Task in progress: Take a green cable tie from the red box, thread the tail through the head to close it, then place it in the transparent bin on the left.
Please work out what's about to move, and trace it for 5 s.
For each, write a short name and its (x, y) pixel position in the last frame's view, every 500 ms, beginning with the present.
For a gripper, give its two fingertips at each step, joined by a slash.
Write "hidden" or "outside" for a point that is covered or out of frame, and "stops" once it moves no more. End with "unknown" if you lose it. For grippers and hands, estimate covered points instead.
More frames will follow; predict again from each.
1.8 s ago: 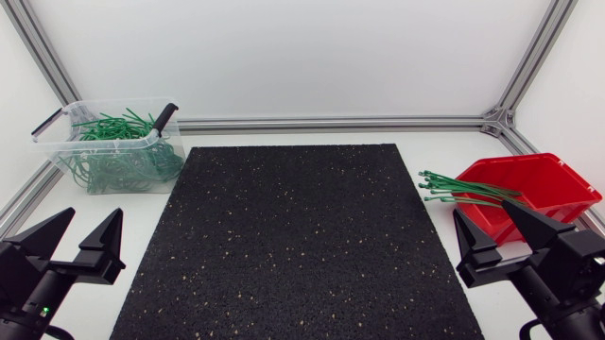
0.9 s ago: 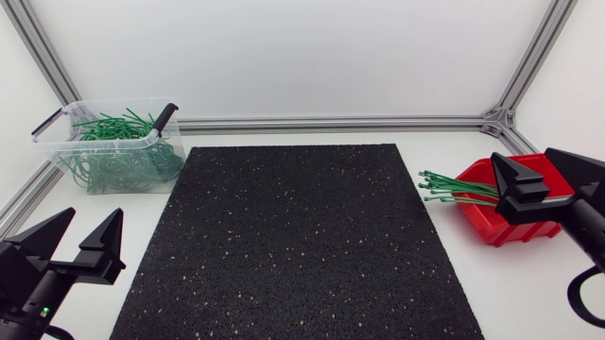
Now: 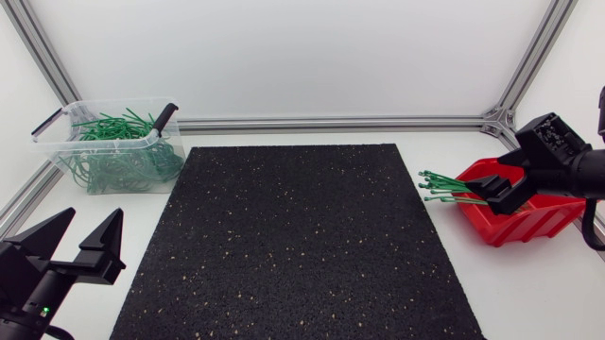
green cable tie: (474, 202) (474, 202) (474, 202) (474, 203) (475, 203) (475, 202) (475, 201) (458, 217) (437, 237) (415, 257) (370, 258)
robot's left gripper: (76, 210)/(127, 211) (77, 211)/(128, 212) (78, 211)/(128, 212) (79, 211)/(129, 212) (80, 211)/(130, 213) (81, 211)/(131, 213) (81, 211)/(131, 213) (82, 211)/(132, 213) (80, 210)/(130, 212) (83, 210)/(132, 211) (113, 171)/(149, 173)
robot's right gripper: (461, 186)/(496, 161) (465, 209)/(483, 177) (459, 224)/(471, 195) (456, 213)/(461, 198) (458, 210)/(460, 203) (464, 206)/(464, 204) (466, 206)/(466, 206) (478, 192)/(478, 192) (464, 176)/(464, 176) (377, 203)/(377, 203) (320, 198)/(320, 198)

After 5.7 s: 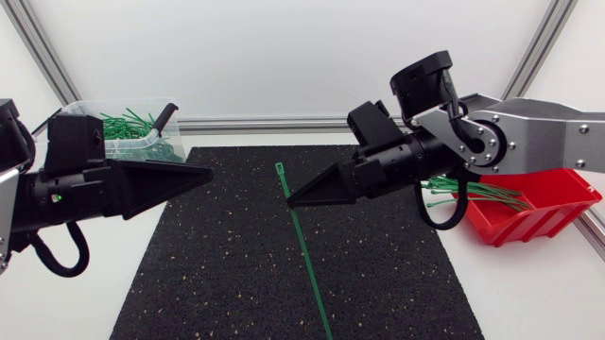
green cable tie: (307, 260) (305, 258) (304, 256) (302, 256) (302, 259) (302, 262) (285, 251) (268, 240) (254, 231) stops
robot's left gripper: (215, 172)/(215, 176) (278, 184)/(279, 185) (289, 183)/(291, 182) (291, 178)/(293, 176) (293, 177)/(294, 176) (294, 174)/(294, 174) (271, 151)/(271, 151) (244, 140)/(244, 140) (244, 140)/(244, 140) (241, 136)/(242, 135) (246, 145)/(246, 144)
robot's right gripper: (283, 204)/(283, 204) (287, 199)/(287, 199) (286, 185)/(286, 185) (288, 196)/(288, 196) (285, 200)/(285, 200) (286, 200)/(286, 200) (284, 208)/(291, 203) (296, 228)/(308, 189) (312, 215)/(326, 170) (298, 176)/(299, 121) (271, 251)/(250, 218)

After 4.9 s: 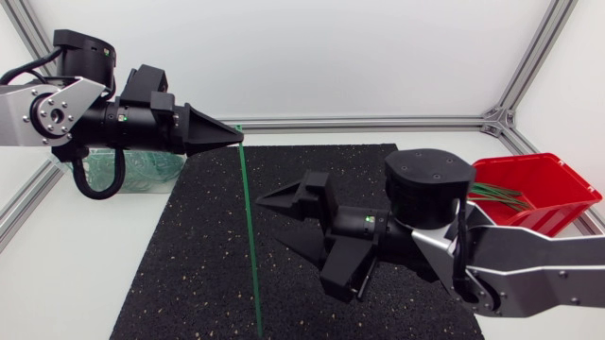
green cable tie: (251, 232) (250, 237) (251, 240) (252, 241) (254, 242) (255, 243) (256, 244) (256, 244) (257, 245) (260, 245) (262, 245)
robot's left gripper: (244, 140)/(244, 140) (247, 151)/(247, 151) (247, 152)/(247, 152) (250, 154)/(250, 153) (252, 155)/(252, 154) (256, 157)/(256, 157) (257, 158)/(257, 158) (257, 158)/(257, 158) (257, 158)/(257, 158) (254, 162)/(254, 162) (244, 166)/(244, 166)
robot's right gripper: (274, 233)/(255, 194) (259, 295)/(237, 278) (255, 320)/(241, 314) (258, 323)/(247, 318) (258, 320)/(250, 316) (256, 314)/(251, 312) (259, 314)/(248, 309) (256, 314)/(251, 312) (255, 326)/(252, 325) (252, 330)/(252, 330) (252, 309)/(252, 309)

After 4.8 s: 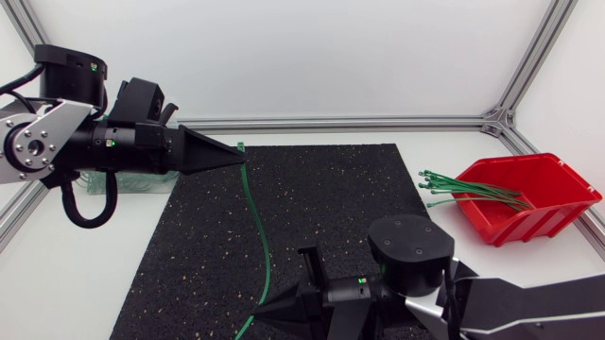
green cable tie: (262, 245) (262, 249) (256, 263) (251, 247) (260, 241) (276, 235) (303, 241) (313, 250) stops
robot's left gripper: (246, 161)/(247, 160) (245, 170)/(245, 170) (239, 174)/(239, 174) (241, 178)/(241, 178) (251, 185)/(251, 185) (263, 181)/(263, 181) (286, 188)/(286, 188) (285, 178)/(285, 178) (290, 180)/(290, 180) (287, 181)/(287, 181) (302, 201)/(303, 201)
robot's right gripper: (251, 315)/(250, 315) (253, 311)/(253, 311) outside (236, 278)/(236, 278) (216, 242)/(216, 242) (250, 199)/(250, 199) (281, 203)/(281, 203) (285, 212)/(285, 212) (282, 204)/(282, 204) (287, 197)/(287, 197) (277, 196)/(277, 196)

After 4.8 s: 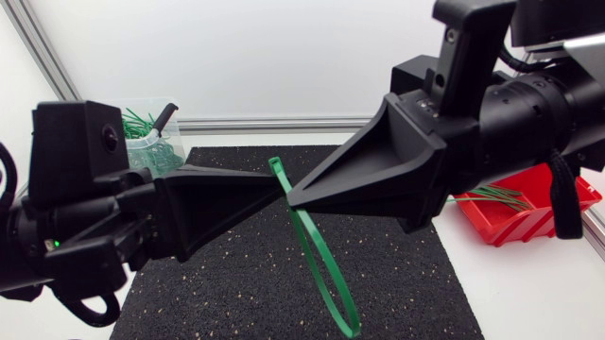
green cable tie: (318, 252) (308, 247) (293, 238) (292, 245) (295, 252) (306, 263) (318, 276) (304, 255) (308, 256) (311, 258) (315, 259)
robot's left gripper: (292, 187)/(293, 187) (298, 203)/(299, 203) (279, 195)/(279, 196) (282, 214)/(283, 215) (287, 220)/(288, 221) (300, 234)/(301, 235) (310, 242)/(310, 243) (296, 224)/(296, 225) (301, 225)/(301, 225) (304, 228)/(304, 229) (305, 230)/(306, 230)
robot's right gripper: (283, 202)/(283, 202) (269, 187)/(270, 189) (297, 124)/(306, 165) (274, 141)/(287, 169) (262, 186)/(269, 195) (268, 186)/(270, 187) (277, 171)/(280, 175) (279, 168)/(291, 187) (273, 186)/(284, 200) (279, 195)/(281, 196) (285, 192)/(288, 195)

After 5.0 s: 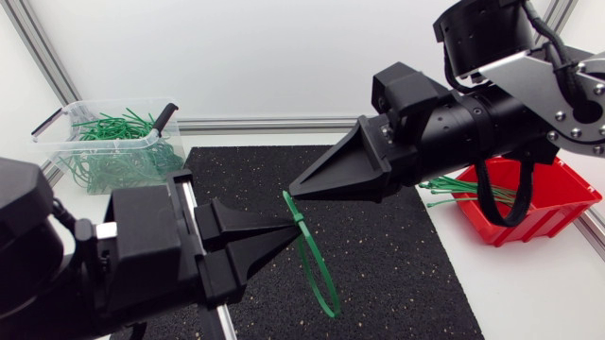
green cable tie: (315, 259) (315, 259) (314, 261) (253, 206) (176, 137) (99, 68) (114, 118) (116, 130) stops
robot's left gripper: (305, 230)/(306, 230) (305, 230)/(306, 230) (305, 231)/(305, 232) (318, 257)/(318, 258) (245, 170)/(245, 170) (90, 59)/(90, 59) (91, 108)/(112, 107) (67, 100)/(113, 100) (56, 133)/(109, 133) (54, 172)/(110, 173) (60, 195)/(116, 196)
robot's right gripper: (285, 192)/(288, 195) (278, 211)/(283, 216) (280, 213)/(280, 214) (274, 209)/(274, 209) (277, 183)/(300, 195) (292, 184)/(322, 190) (306, 190)/(337, 191) (367, 158)/(404, 154) (431, 167)/(480, 157) (460, 186)/(516, 176) (469, 200)/(525, 195)

